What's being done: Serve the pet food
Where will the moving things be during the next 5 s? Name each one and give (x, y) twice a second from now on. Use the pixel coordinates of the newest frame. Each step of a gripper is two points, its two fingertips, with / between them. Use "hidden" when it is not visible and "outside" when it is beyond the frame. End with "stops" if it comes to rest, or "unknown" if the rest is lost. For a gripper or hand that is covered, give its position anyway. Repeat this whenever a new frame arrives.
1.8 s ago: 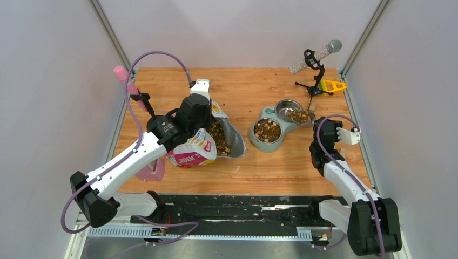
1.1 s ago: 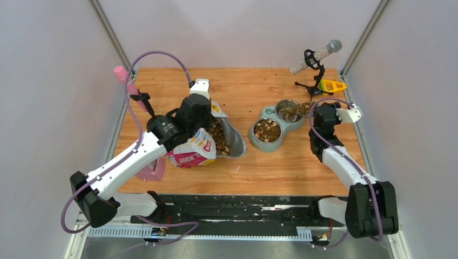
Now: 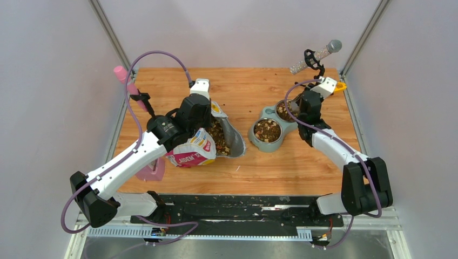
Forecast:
gray metal scoop: (298, 107) (297, 106) (297, 105) (287, 99) (235, 125) (220, 132) (219, 134) (220, 136) (223, 139) (229, 134) (234, 130)
robot's right gripper: (307, 90)/(311, 92) (307, 86)/(312, 88) (295, 92)/(300, 92) (304, 82)/(309, 83) (239, 118)/(243, 117) (234, 113)/(239, 113) (217, 119)/(221, 118) (226, 126)/(230, 127) (233, 130)/(235, 133) (251, 126)/(251, 129) (261, 126)/(261, 129)

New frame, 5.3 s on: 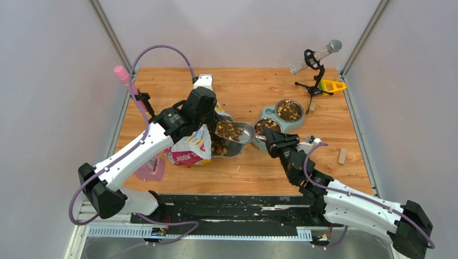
gray metal scoop: (238, 132) (245, 132) (254, 130) (272, 114) (296, 112) (300, 113) (300, 111) (301, 109) hidden hidden hidden
robot's right gripper: (264, 128)/(264, 130) (271, 128)/(270, 130) (280, 127)/(279, 129) (296, 116)/(296, 119) (320, 115)/(320, 119) (322, 113)/(323, 117) (321, 103)/(322, 107) (319, 97)/(322, 100) (315, 92)/(318, 95) (300, 90)/(304, 92) (300, 86)/(305, 87)

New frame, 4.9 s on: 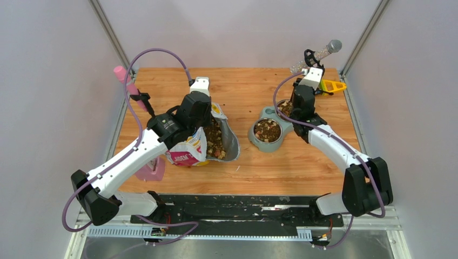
gray metal scoop: hidden (298, 103) (301, 116) (302, 137) (302, 148) (303, 150) stops
robot's left gripper: (209, 113)/(209, 113) (208, 113)/(208, 113) (207, 113)/(207, 113) (208, 114)/(208, 114) (209, 115)/(209, 115) (209, 115)/(209, 115) (210, 115)/(210, 115) (213, 121)/(213, 121) (214, 130)/(214, 130) stops
robot's right gripper: (300, 87)/(305, 88) (303, 88)/(308, 90) (318, 100)/(321, 103) (322, 141)/(322, 144) (323, 154)/(322, 157) (327, 150)/(326, 170) (316, 129)/(332, 147) (252, 134)/(255, 111) (238, 150)/(228, 129) (227, 147)/(222, 134) (220, 139)/(219, 133)

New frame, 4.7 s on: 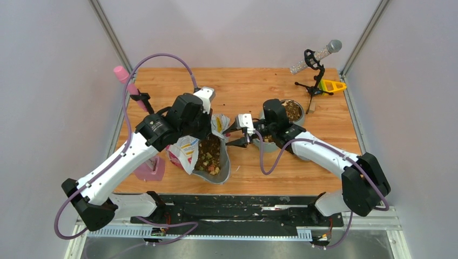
colorful pet food bag: (202, 148) (199, 149) (214, 159) (219, 159) (217, 156) (217, 156) (218, 156) (218, 156) (218, 158) (216, 159) (214, 154)
robot's left gripper: (212, 130)/(212, 130) (209, 130)/(209, 130) (212, 133)/(212, 133) (197, 112)/(216, 115) (198, 135)/(213, 146) (204, 149)/(218, 158) (211, 158)/(211, 158) (209, 161)/(209, 161) (209, 163)/(209, 163) (208, 162)/(208, 162) (187, 148)/(187, 148)
robot's right gripper: (224, 144)/(222, 134) (218, 137)/(218, 136) (226, 134)/(226, 133) (229, 112)/(229, 112) (229, 112)/(229, 111) (229, 111)/(229, 111) (231, 113)/(233, 112) (245, 123)/(244, 99) (237, 132)/(227, 109) (227, 128)/(227, 127) (240, 118)/(240, 117)

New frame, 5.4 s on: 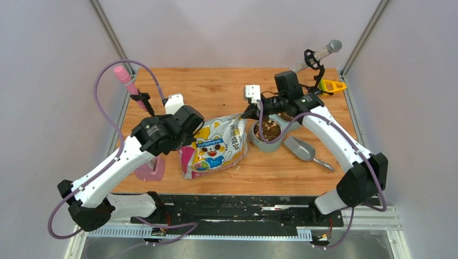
colorful pet food bag: (214, 145) (213, 138) (215, 132) (217, 131) (216, 132) (215, 132) (217, 132) (218, 131) (215, 133) stops
robot's left gripper: (185, 136)/(185, 136) (184, 122)/(184, 122) (177, 122)/(198, 127) (210, 96)/(226, 115) (236, 91)/(245, 112) (230, 100)/(234, 115) (221, 109)/(221, 113) (218, 109)/(218, 109) (216, 119)/(216, 119) stops
robot's right gripper: (244, 115)/(244, 114) (242, 106)/(243, 105) (243, 104)/(243, 103) (244, 106)/(244, 105) (243, 105)/(244, 104) (243, 104)/(244, 103) (247, 107)/(247, 107) (248, 109)/(248, 108) (242, 115)/(242, 107) (237, 113)/(237, 112) (231, 117)/(230, 109)

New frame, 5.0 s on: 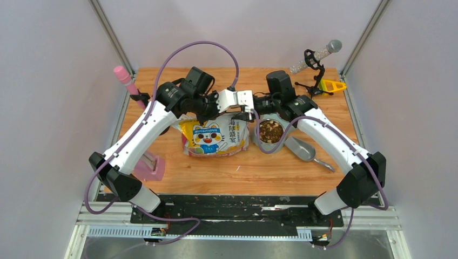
colorful pet food bag: (214, 134) (213, 134) (213, 134) (213, 135) (213, 135) (213, 135) (213, 135) (214, 135) (214, 135) (214, 134) (202, 134)
robot's left gripper: (216, 119)/(216, 119) (215, 118)/(215, 118) (215, 118)/(215, 118) (214, 118)/(214, 118) (215, 118)/(215, 118) (215, 119)/(215, 119) (221, 108)/(223, 122) (230, 107)/(232, 123) (230, 118)/(230, 118) (227, 114)/(227, 114) (190, 115)/(190, 115)
robot's right gripper: (231, 118)/(230, 109) (230, 114)/(229, 111) (226, 114)/(226, 110) (227, 116)/(227, 107) (234, 113)/(234, 112) (244, 112)/(244, 111) (244, 114)/(244, 113) (243, 115)/(243, 115) (245, 114)/(245, 113) (247, 113)/(247, 112) (256, 111)/(256, 110)

